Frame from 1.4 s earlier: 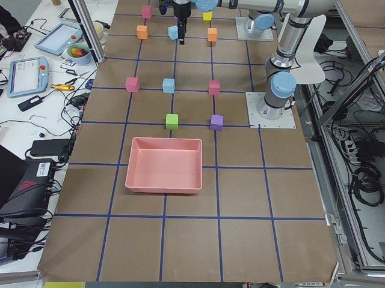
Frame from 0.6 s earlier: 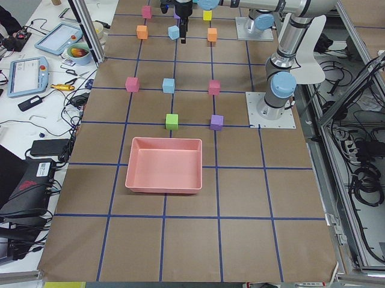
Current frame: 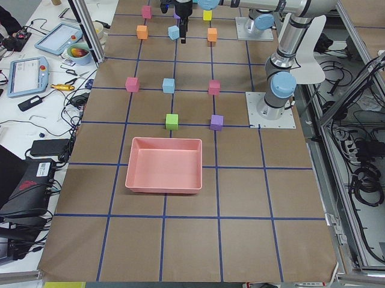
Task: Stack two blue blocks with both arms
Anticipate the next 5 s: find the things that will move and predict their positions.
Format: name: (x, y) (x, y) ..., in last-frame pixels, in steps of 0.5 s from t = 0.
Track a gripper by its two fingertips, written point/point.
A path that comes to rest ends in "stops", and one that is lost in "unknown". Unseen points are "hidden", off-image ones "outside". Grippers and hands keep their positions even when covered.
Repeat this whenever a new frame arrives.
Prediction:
light blue block: (174, 32) (174, 32) (174, 32) (174, 32) (174, 32) (174, 32) (174, 32) (173, 32) (171, 30) (168, 27) (164, 34)
left gripper: outside outside outside outside outside (179, 26)/(173, 23) (178, 30)/(172, 26) (177, 33)/(171, 29) (173, 32)/(169, 27) (170, 30)/(167, 25) (165, 37)/(163, 32)

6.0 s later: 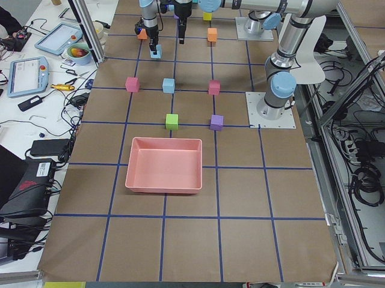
light blue block: (168, 85) (168, 85) (168, 85) (168, 85) (168, 85) (167, 84) (165, 82) (163, 80) (157, 72) (151, 58) (152, 47)
right gripper: (182, 44)/(182, 37) (182, 43)/(182, 37) (182, 44)/(182, 37) (174, 53)/(174, 46) (166, 63)/(167, 56) (162, 70)/(163, 63) (161, 76)/(163, 69) (160, 81)/(162, 75) (155, 76)/(157, 70) (149, 63)/(151, 57) (150, 53)/(152, 47)

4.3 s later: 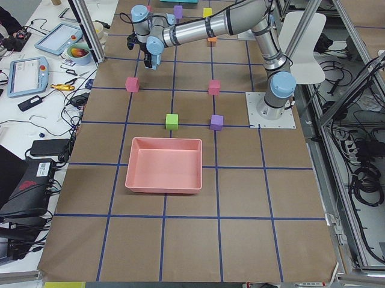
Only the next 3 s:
light blue block: (151, 62) (152, 52) (153, 48) stops
right gripper: (149, 67)/(151, 61) (149, 57)/(152, 51) (151, 54)/(153, 47) (153, 55)/(154, 49) (161, 51)/(162, 45) (170, 47)/(170, 40) (179, 42)/(178, 36)

